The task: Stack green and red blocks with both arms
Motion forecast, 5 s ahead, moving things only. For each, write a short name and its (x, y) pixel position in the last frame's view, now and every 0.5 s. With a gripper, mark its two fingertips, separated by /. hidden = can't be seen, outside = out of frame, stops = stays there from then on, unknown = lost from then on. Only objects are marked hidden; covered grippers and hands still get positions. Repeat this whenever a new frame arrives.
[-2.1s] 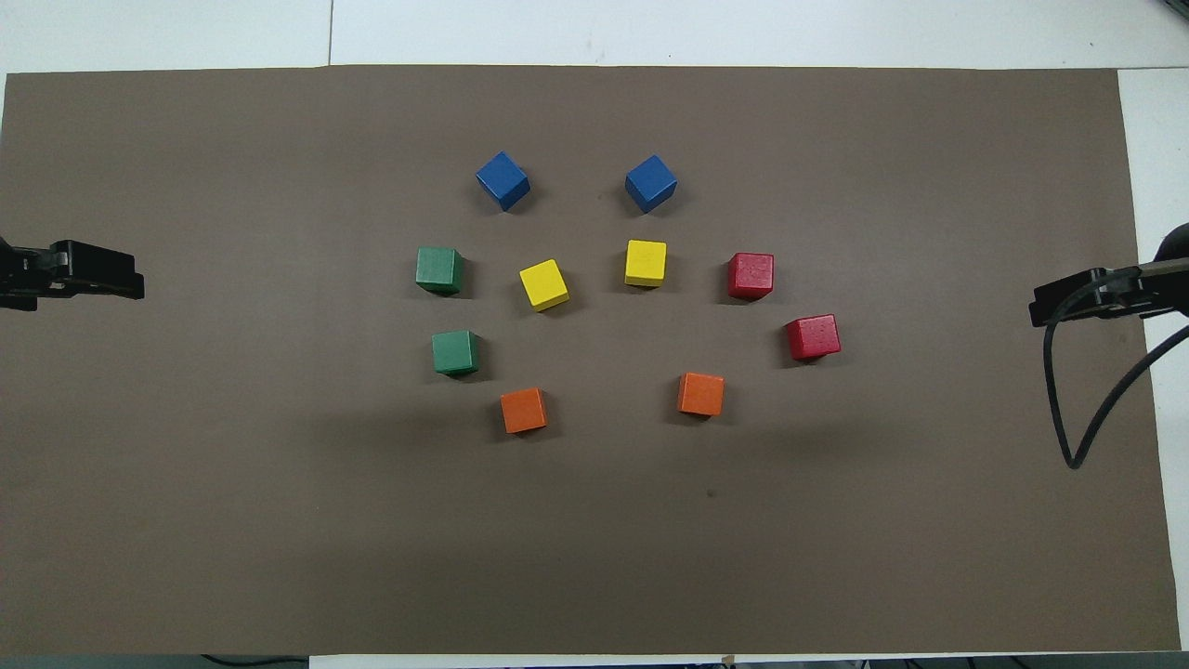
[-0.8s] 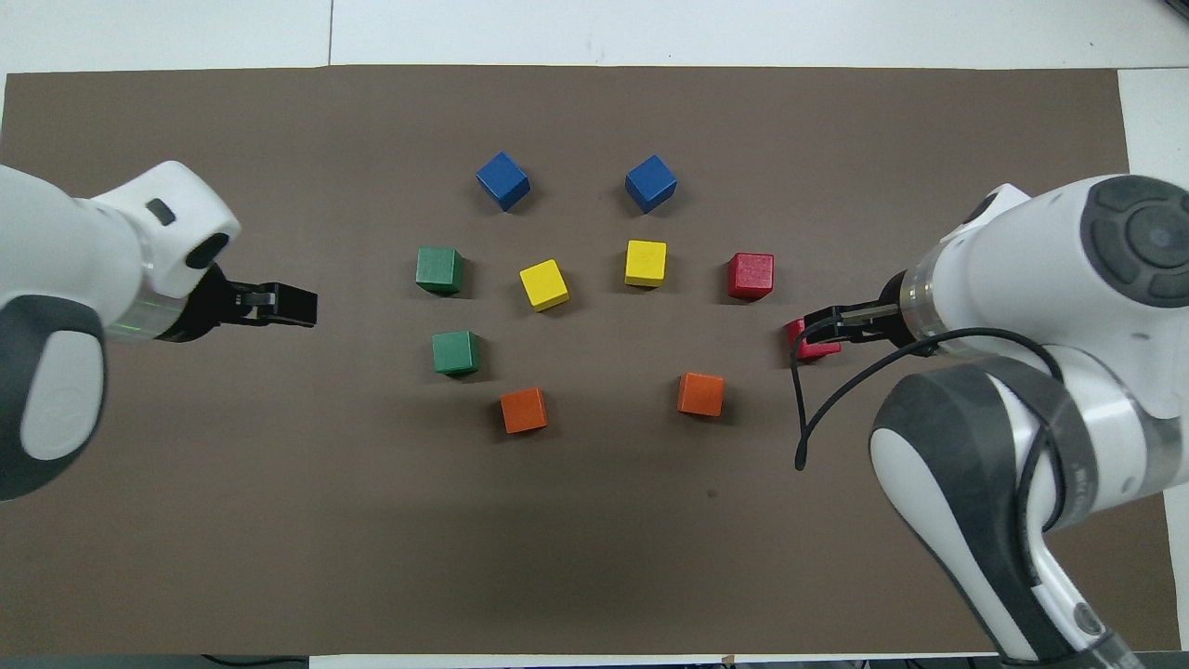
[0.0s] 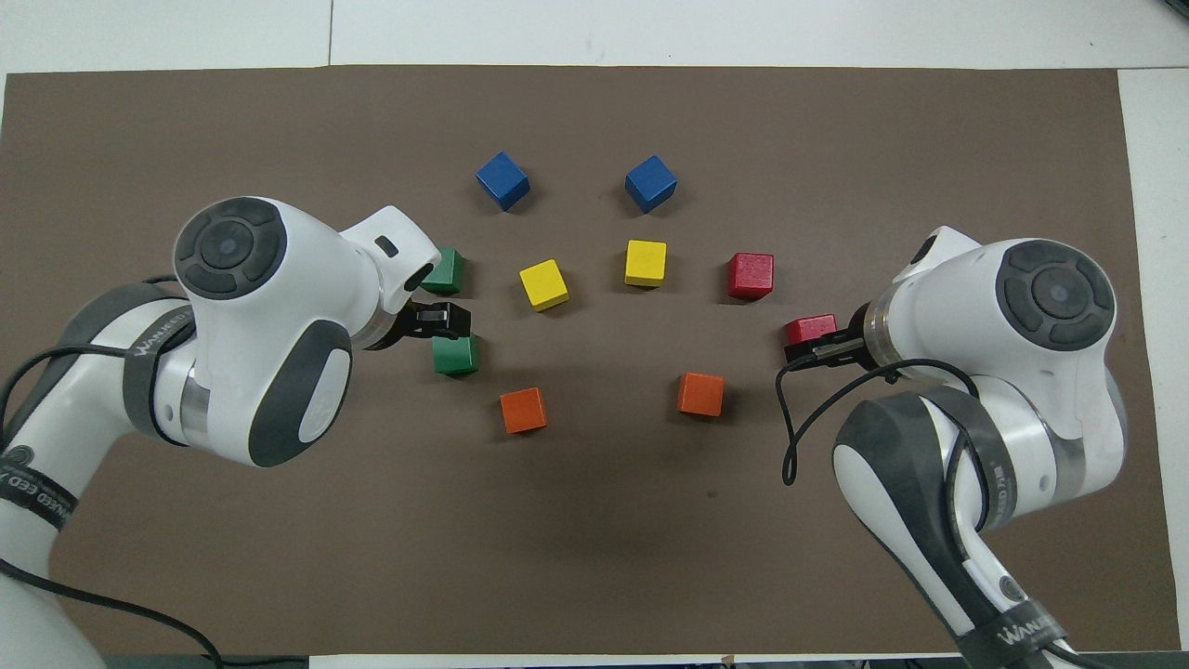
green block: (453, 351) (453, 351) (453, 351) (453, 351) (388, 334) (228, 319) (150, 334) (160, 340) stops
red block: (812, 336) (812, 336) (812, 336) (812, 336) (817, 335) (877, 317) (947, 303) (955, 314) stops
robot's left gripper: (468, 331)/(398, 332) (478, 338)/(412, 348) (491, 344)/(427, 355) (479, 349)/(443, 355) (428, 323)/(391, 331) (237, 313)/(198, 318) (162, 337)/(123, 341) (181, 342)/(144, 346) (180, 340)/(144, 344) (182, 340)/(145, 345) (172, 323)/(105, 329)
robot's right gripper: (877, 335)/(804, 350) (864, 326)/(796, 341) (860, 317)/(795, 331) (853, 313)/(789, 326) (836, 319)/(796, 327) (900, 284)/(861, 292) (977, 290)/(938, 293) (978, 298)/(940, 301) (975, 301)/(937, 303) (991, 300)/(930, 305) (1033, 257)/(956, 262)

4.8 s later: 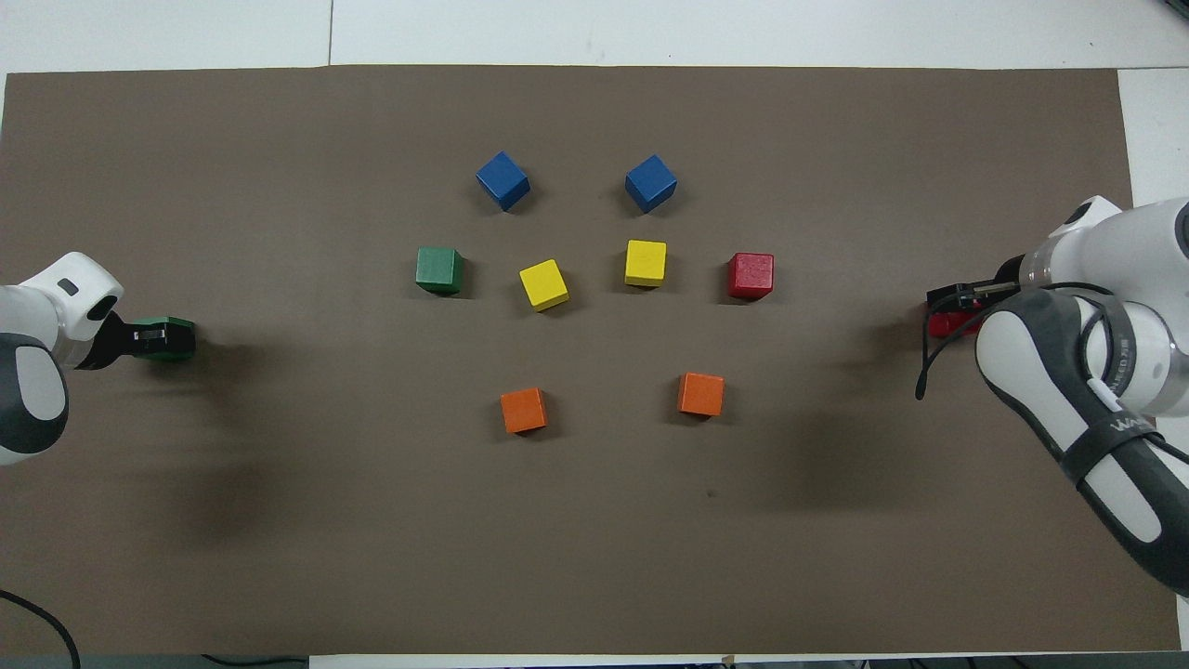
green block: (439, 269) (439, 269) (439, 269) (439, 269) (439, 269) (441, 272) (431, 267) (351, 251) (184, 295) (102, 331) (128, 333)
red block: (750, 275) (750, 275) (750, 275) (750, 275) (750, 275) (755, 275) (783, 267) (884, 257) (964, 270) (984, 282) (977, 295)
robot's left gripper: (187, 337)/(128, 343) (175, 284)/(103, 287) (333, 250)/(261, 249) (440, 252)/(374, 246) (455, 256)/(392, 246) (462, 271)/(406, 262) (448, 268)/(412, 262) (307, 249)/(266, 248) (167, 301)/(126, 303) (130, 328)/(90, 335) (158, 326)/(119, 331)
robot's right gripper: (1020, 289)/(951, 294) (938, 236)/(860, 235) (800, 249)/(728, 242) (795, 256)/(728, 246) (789, 270)/(724, 260) (786, 280)/(724, 271) (810, 279)/(771, 275) (972, 266)/(927, 268) (1012, 282)/(969, 284) (1001, 297)/(960, 299) (994, 307)/(954, 307)

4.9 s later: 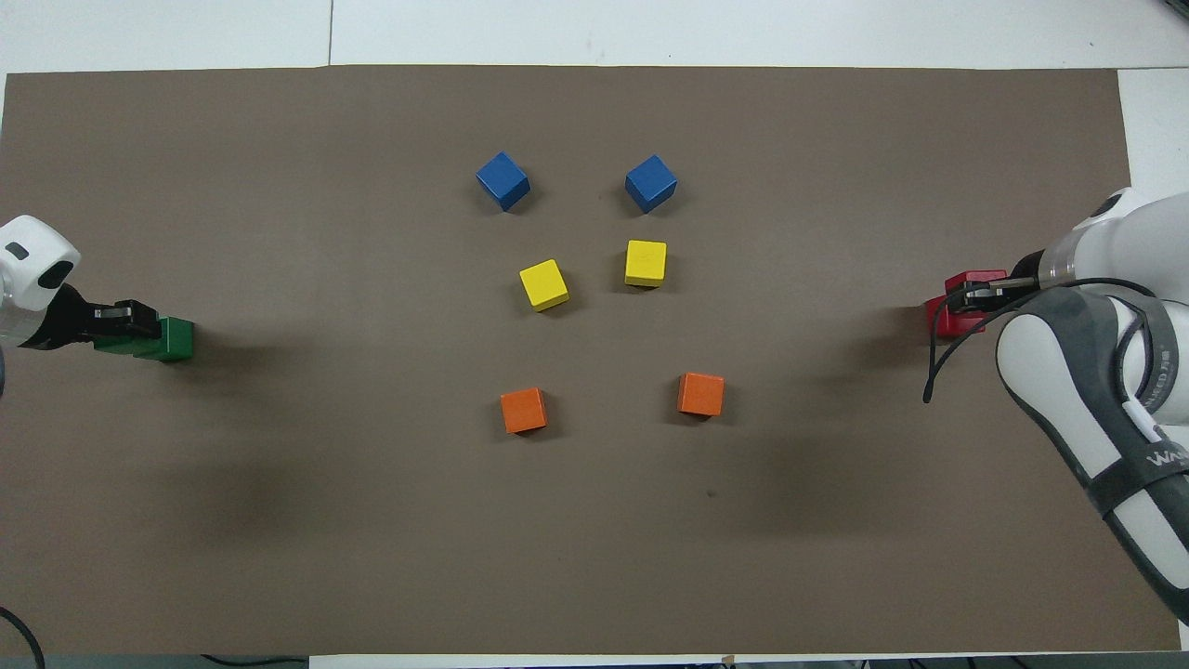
robot's left gripper: (155, 326)/(116, 332) (166, 330)/(127, 336) (165, 330)/(126, 335) (161, 333)/(121, 335) (166, 334)/(98, 336) (127, 307)/(53, 309) (90, 275)/(3, 280) (92, 286)/outside (127, 299)/(32, 308) (124, 296)/(25, 306) (131, 282)/(32, 290)
robot's right gripper: (995, 305)/(954, 306) (1000, 311)/(960, 311) (995, 317)/(955, 317) (993, 319)/(954, 319) (994, 319)/(954, 319) (994, 319)/(954, 319) (1014, 318)/(945, 318) (1032, 301)/(959, 302) (1092, 358)/(1000, 368) (1123, 317)/(1025, 326) (1120, 298)/(1021, 305)

